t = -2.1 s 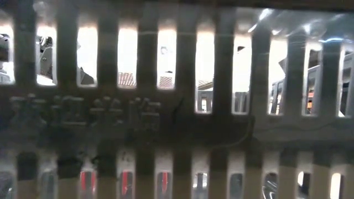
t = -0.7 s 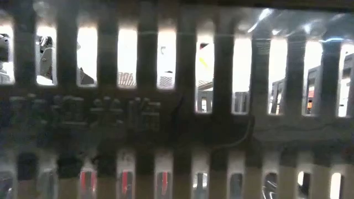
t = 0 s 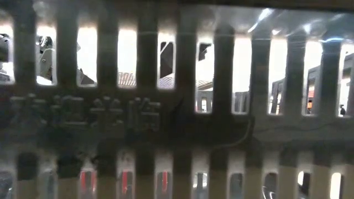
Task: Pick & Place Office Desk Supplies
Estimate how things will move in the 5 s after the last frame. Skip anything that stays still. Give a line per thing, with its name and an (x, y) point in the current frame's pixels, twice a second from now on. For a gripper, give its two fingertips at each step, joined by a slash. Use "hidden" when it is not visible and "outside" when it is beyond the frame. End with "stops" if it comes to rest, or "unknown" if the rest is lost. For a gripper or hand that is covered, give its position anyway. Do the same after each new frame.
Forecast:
right gripper: (155, 72)/(165, 78) (159, 76)/(168, 84) (199, 60)/(211, 65) outside outside outside outside outside outside (162, 65)/(180, 75) (163, 64)/(180, 72)

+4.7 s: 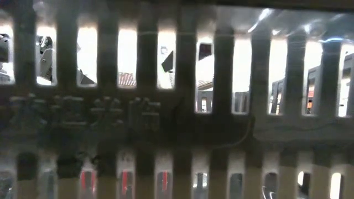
orange and red box: (136, 166) (136, 166) (136, 166) (136, 166) (136, 166) (137, 158) (142, 149) (152, 131) (169, 92) (183, 49) (182, 42)
right gripper: (162, 65)/(180, 75) (163, 63)/(180, 71) (165, 60)/(180, 67) (159, 64)/(169, 72) (160, 80)/(180, 86) (163, 95)/(191, 102) (170, 95)/(194, 104) (177, 80)/(197, 90) (182, 54)/(200, 59) (184, 26)/(201, 26) (183, 22)/(199, 22)

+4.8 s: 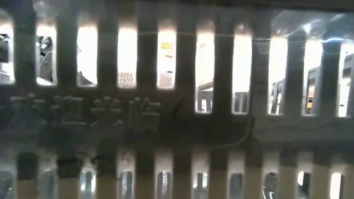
orange and red box: (183, 40) (181, 45) (182, 50) (190, 58) (198, 64) (199, 65) stops
right gripper: (183, 19)/(199, 19) (183, 25)/(198, 25) (184, 33)/(197, 34) (188, 48)/(201, 50) (193, 60)/(204, 64) (195, 61)/(206, 65) (194, 60)/(207, 64) (194, 59)/(208, 63) (194, 56)/(209, 60) (200, 56)/(216, 60) (217, 61)/(231, 69)

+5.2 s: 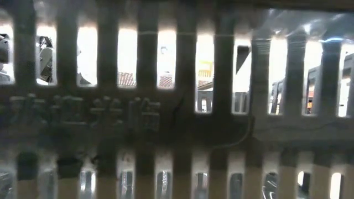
green and yellow snack bag: hidden hidden hidden hidden hidden (243, 64) (250, 64) (258, 66) (280, 70) (292, 72) (291, 74)
right gripper: (224, 64)/(237, 73) (235, 89)/(252, 94) (241, 91)/(263, 97) (246, 85)/(268, 89) (251, 79)/(273, 82) (252, 46)/(268, 48) (254, 32)/(268, 35) outside outside outside outside

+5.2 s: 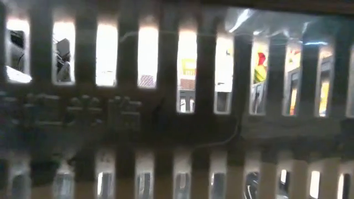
green and yellow snack bag: (290, 75) (292, 76) (294, 77) (296, 77) (296, 77) (296, 77) (296, 77) (296, 77) (288, 75) (265, 66) (234, 49)

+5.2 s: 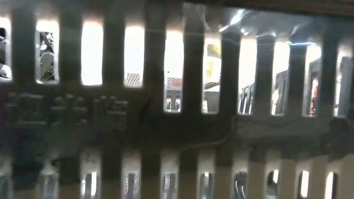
green and yellow snack bag: (221, 41) (217, 32) (218, 30) (248, 62) (292, 91) (292, 98) (281, 99) (281, 101) (285, 107) (285, 117) (282, 124)
right gripper: outside outside outside outside outside outside outside outside (297, 100)/(313, 97) (298, 102)/(315, 99) (299, 108)/(315, 105)

